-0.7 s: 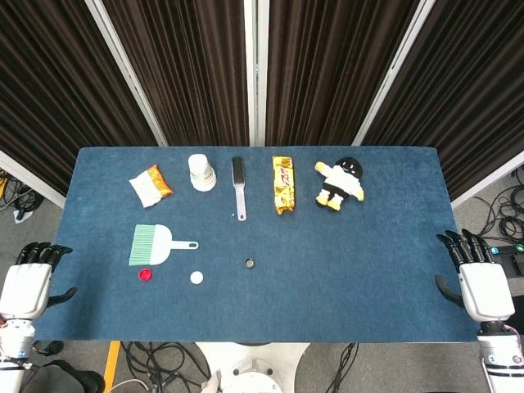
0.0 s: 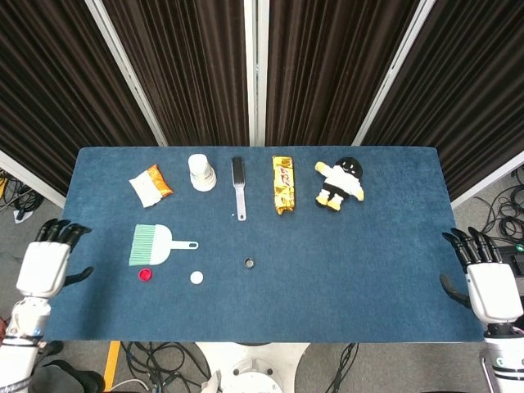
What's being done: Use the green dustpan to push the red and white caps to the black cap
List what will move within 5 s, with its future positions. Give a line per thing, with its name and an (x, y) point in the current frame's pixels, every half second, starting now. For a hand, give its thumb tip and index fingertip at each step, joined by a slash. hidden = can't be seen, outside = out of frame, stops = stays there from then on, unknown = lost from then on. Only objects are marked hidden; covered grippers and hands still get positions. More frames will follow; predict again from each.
green dustpan brush: (157, 245) (157, 245) (157, 245) (157, 245) (158, 245) (158, 245) (151, 248) (136, 264) (151, 273) (186, 272) (219, 262)
left robot hand: (92, 269)/(90, 230) (144, 256)/(149, 222) (172, 247)/(183, 224) (179, 246)/(190, 228) (182, 248)/(190, 232) (178, 249)/(186, 233) (164, 251)/(171, 229) (150, 263)/(153, 242) (165, 269)/(167, 251) (202, 269)/(204, 250) (234, 259)/(236, 240)
right robot hand: (441, 275)/(443, 233) (445, 274)/(448, 233) (448, 272)/(451, 231) (449, 273)/(454, 231) (449, 276)/(456, 232) (450, 277)/(457, 233) (448, 277)/(455, 232) (446, 277)/(452, 232) (447, 280)/(454, 235) (454, 281)/(460, 236) (457, 281)/(464, 236)

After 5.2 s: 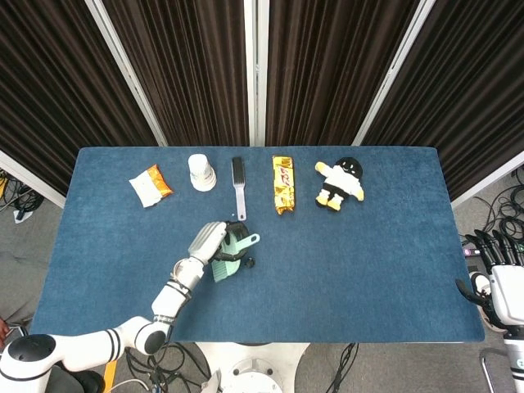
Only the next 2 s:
green dustpan brush: (231, 256) (218, 260) (237, 257) (255, 251) (195, 245)
white cap: hidden (223, 273) hidden hidden (252, 267)
left robot hand: (245, 252)/(247, 233) (232, 255)/(234, 236) (250, 252)/(251, 233) (267, 246)/(269, 227) (211, 248)/(219, 228)

